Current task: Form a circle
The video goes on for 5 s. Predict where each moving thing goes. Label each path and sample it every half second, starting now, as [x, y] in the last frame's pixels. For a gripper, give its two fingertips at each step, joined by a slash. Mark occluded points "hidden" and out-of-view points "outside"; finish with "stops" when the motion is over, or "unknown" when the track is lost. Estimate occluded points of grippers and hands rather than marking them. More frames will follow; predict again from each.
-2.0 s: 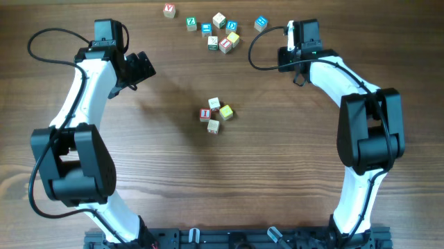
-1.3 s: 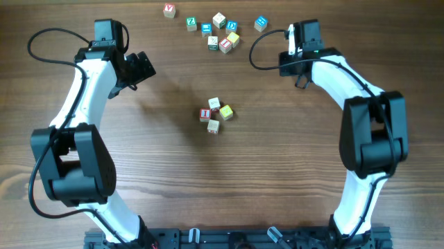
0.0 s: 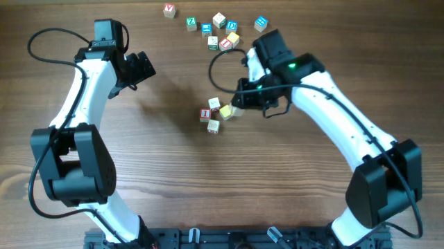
blue letter block: [237, 110] [221, 125] [222, 128] [224, 131] [228, 135] [232, 140] [236, 144] stops
robot's right gripper: [233, 104]/[241, 104] [217, 119]/[225, 118] [217, 122]/[226, 121] [220, 125]/[228, 124] [226, 131]/[235, 130] [229, 132]/[237, 131] [231, 138]/[239, 136] stops

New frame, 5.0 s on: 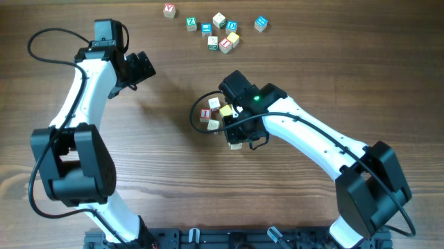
robot's right gripper: [231, 138]/[239, 136] [227, 134]/[235, 133] [226, 135]/[234, 134] [225, 132]/[236, 130] [222, 130]/[239, 129] [227, 130]/[240, 130] [242, 148]/[242, 148] [238, 146]/[238, 146] [226, 144]/[239, 147] [229, 146]/[243, 149] [234, 148]/[239, 150]

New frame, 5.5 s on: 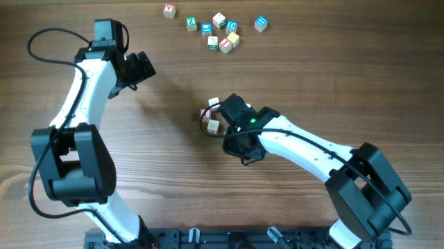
blue letter block: hidden [229, 135] hidden hidden hidden hidden hidden hidden hidden hidden [229, 125]
robot's right gripper: [234, 151]/[237, 152] [234, 152]/[235, 152] [231, 148]/[231, 148] [233, 146]/[233, 146] [233, 137]/[233, 137] [229, 143]/[229, 143] [227, 138]/[227, 138] [227, 137]/[227, 137] [225, 135]/[225, 135] [224, 131]/[224, 131] [225, 130]/[225, 130]

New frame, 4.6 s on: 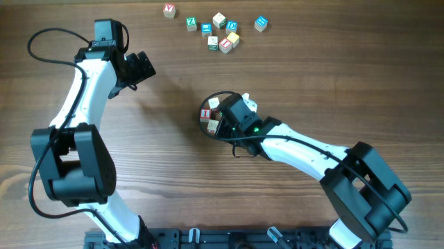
robot's right gripper: [223, 130]/[224, 130] [231, 128]/[231, 128] [239, 130]/[239, 130] [239, 129]/[240, 129] [240, 130]/[240, 130] [237, 132]/[238, 132] [237, 129]/[237, 129] [235, 128]/[236, 128] stops

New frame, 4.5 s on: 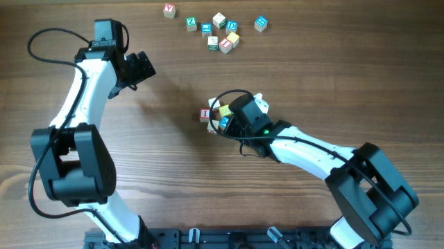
robot's left gripper: [120, 87]/[148, 72] [120, 87]/[148, 72] [120, 87]/[148, 72] [120, 87]/[148, 72] [120, 87]/[148, 72] [120, 87]/[148, 72] [147, 73]/[147, 73] [190, 102]/[191, 102] [199, 107]/[199, 107] [198, 110]/[198, 110] [198, 112]/[198, 112]
robot's right gripper: [232, 126]/[233, 127] [232, 127]/[233, 127] [239, 122]/[240, 122] [262, 109]/[286, 126] stops

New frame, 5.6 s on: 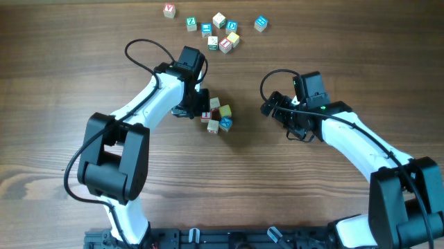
robot's left gripper: [200, 112]/[200, 112] [196, 96]/[196, 96] [205, 88]/[205, 88] [209, 95]/[209, 95] [172, 89]/[181, 86] [140, 95]/[166, 81] [136, 88]/[163, 74] [69, 49]/[110, 33] [77, 74]/[116, 62] [81, 111]/[120, 110] [87, 124]/[124, 121]

